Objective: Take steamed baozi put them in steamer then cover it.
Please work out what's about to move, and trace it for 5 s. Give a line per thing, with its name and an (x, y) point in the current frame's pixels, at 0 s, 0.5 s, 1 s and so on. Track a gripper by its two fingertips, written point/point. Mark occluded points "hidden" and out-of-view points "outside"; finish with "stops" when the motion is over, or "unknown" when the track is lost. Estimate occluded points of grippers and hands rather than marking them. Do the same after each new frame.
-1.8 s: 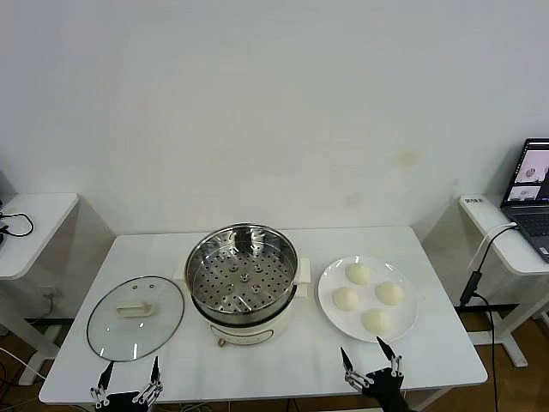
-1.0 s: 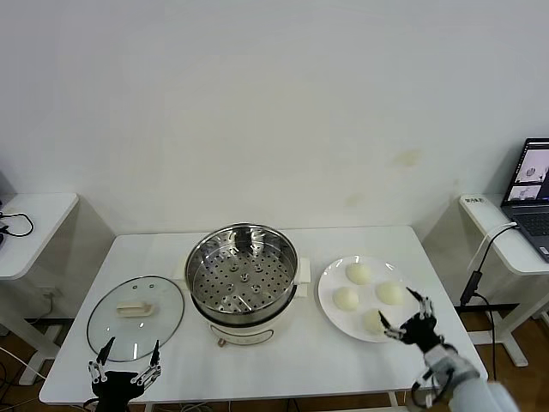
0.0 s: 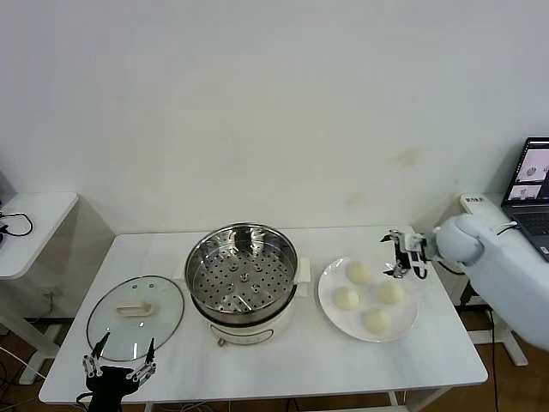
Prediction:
white baozi: (359, 273) (359, 273) (359, 273) (359, 272) (361, 262) (345, 242) (296, 229) (253, 233) (243, 245) (239, 249) (239, 249)
robot's left gripper: (111, 334)/(154, 339) (105, 334)/(148, 339) (101, 334)/(145, 339) (100, 334)/(144, 339) (102, 334)/(145, 339) (103, 333)/(146, 339) (97, 334)/(141, 339) stops
robot's right gripper: (378, 247)/(381, 276) (368, 259)/(374, 286) (361, 261)/(365, 285) (360, 265)/(363, 282) (367, 253)/(370, 270) (346, 213)/(350, 232) (284, 201)/(292, 220) (242, 231)/(256, 246) (235, 242)/(252, 253) (229, 241)/(255, 255) (252, 215)/(273, 239)

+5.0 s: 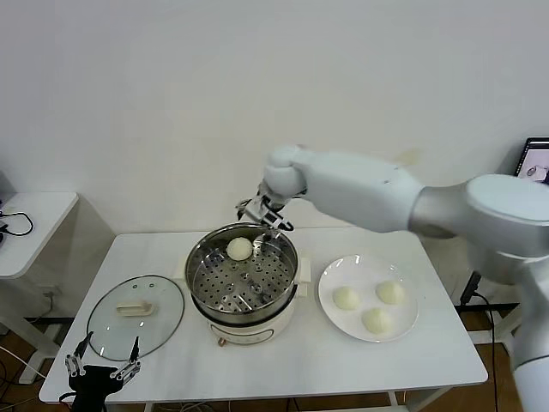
white baozi: (346, 298) (346, 298) (346, 298) (346, 298) (346, 298) (346, 298) (347, 293) (345, 265) (311, 230) (255, 236) (222, 257)
robot's left gripper: (94, 333)/(139, 337) (93, 323)/(138, 329) (91, 323)/(135, 329) (83, 325)/(128, 331) (81, 325)/(127, 330) (79, 325)/(125, 330) (80, 325)/(125, 329) (81, 320)/(127, 325) (81, 314)/(127, 320) (76, 307)/(124, 312) (77, 304)/(124, 309)
robot's right gripper: (252, 215)/(273, 239) (325, 229)/(337, 260) (355, 265)/(366, 295) (350, 280)/(359, 308) (347, 288)/(354, 314) (345, 290)/(350, 310) (348, 288)/(352, 303) (349, 255)/(352, 272) (307, 211)/(311, 230) (246, 230)/(249, 248) (219, 254)/(222, 272)

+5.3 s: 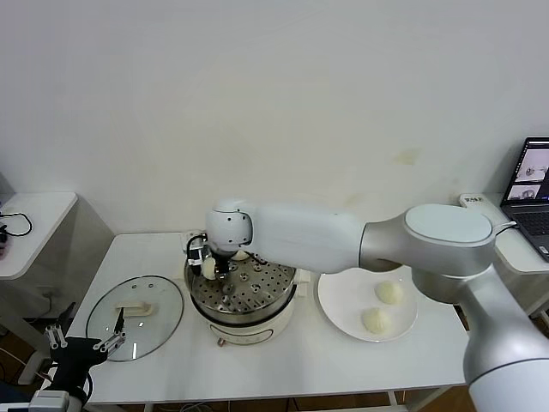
white baozi: (377, 321) (377, 321) (377, 321) (377, 321) (377, 321) (377, 321) (379, 311) (381, 301) (381, 283) (338, 253) (278, 238)
robot's right gripper: (217, 260)/(219, 278) (219, 249)/(223, 280) (259, 235)/(268, 267) (342, 250)/(353, 282) (383, 289)/(394, 321) (383, 301)/(392, 331) (375, 307)/(382, 333) (377, 307)/(382, 328) (381, 271)/(385, 292) (342, 221)/(346, 243) (274, 231)/(282, 252)

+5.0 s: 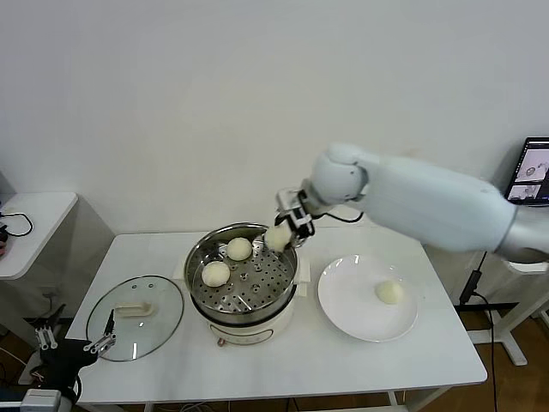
white baozi: (278, 238) (257, 266) (245, 287) (240, 295) stops
robot's right gripper: (274, 231)/(282, 252) (249, 266)/(264, 285) (238, 281)/(256, 296) (230, 283)/(254, 301) (239, 252)/(264, 276) (310, 225)/(327, 255) (380, 252)/(390, 283) (400, 274)/(408, 304) (387, 275)/(393, 303) (387, 279)/(391, 302) (388, 283)/(391, 298)

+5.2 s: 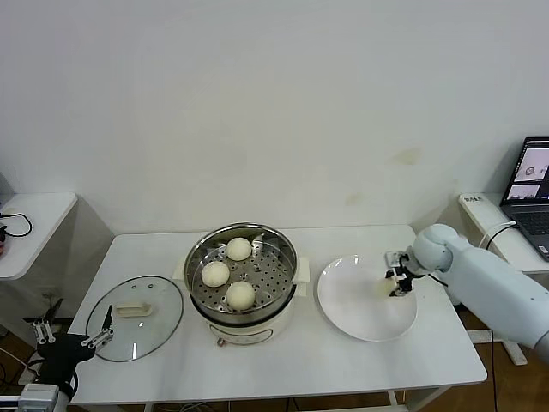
white baozi: (388, 286) (348, 264) (308, 242) (284, 241) (272, 255) (264, 263) stops
robot's left gripper: (64, 300)/(112, 306) (65, 296)/(113, 303) (64, 297)/(112, 304) (58, 292)/(107, 299) (57, 291)/(106, 298) (57, 291)/(106, 298) (56, 291)/(105, 297) (59, 292)/(108, 297) (70, 296)/(117, 301) (80, 294)/(119, 309) (104, 299)/(117, 321)
robot's right gripper: (388, 279)/(391, 295) (376, 247)/(379, 265) (316, 219)/(319, 238) (270, 239)/(273, 258) (262, 254)/(264, 272) (264, 251)/(266, 274) (261, 228)/(261, 259) (272, 193)/(257, 224) (328, 189)/(298, 209) (392, 247)/(357, 255) (436, 288)/(398, 289)

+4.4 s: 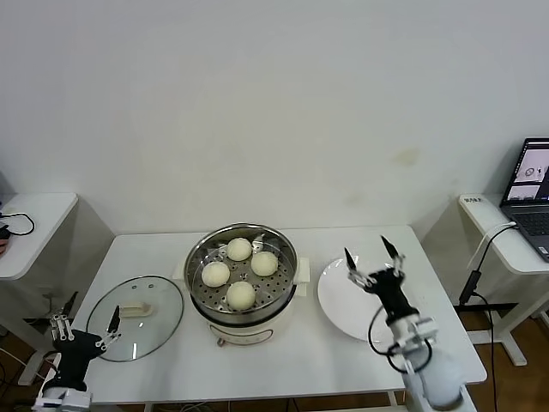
glass lid with cream handle: (136, 318) (136, 318) (136, 318) (136, 318) (136, 318) (129, 316) (117, 311) (106, 306) (119, 291) (148, 269) (197, 259)
robot's left gripper: (77, 293)/(119, 305) (97, 298)/(115, 319) (127, 297)/(130, 319) (135, 288)/(135, 310) (134, 282)/(134, 304) (131, 284)/(132, 299) (130, 290)/(131, 294) (118, 283)/(119, 284) (79, 266)/(80, 268) (117, 235)/(119, 237) (189, 226)/(190, 228)
robot's right gripper: (382, 234)/(346, 244) (431, 284)/(394, 285) (447, 304)/(408, 303) (447, 311)/(408, 309) (445, 314)/(407, 312) (443, 314)/(404, 313) (438, 314)/(400, 313) (435, 310)/(396, 310) (428, 310)/(390, 312) (419, 311)/(381, 315) (409, 314)/(372, 319)

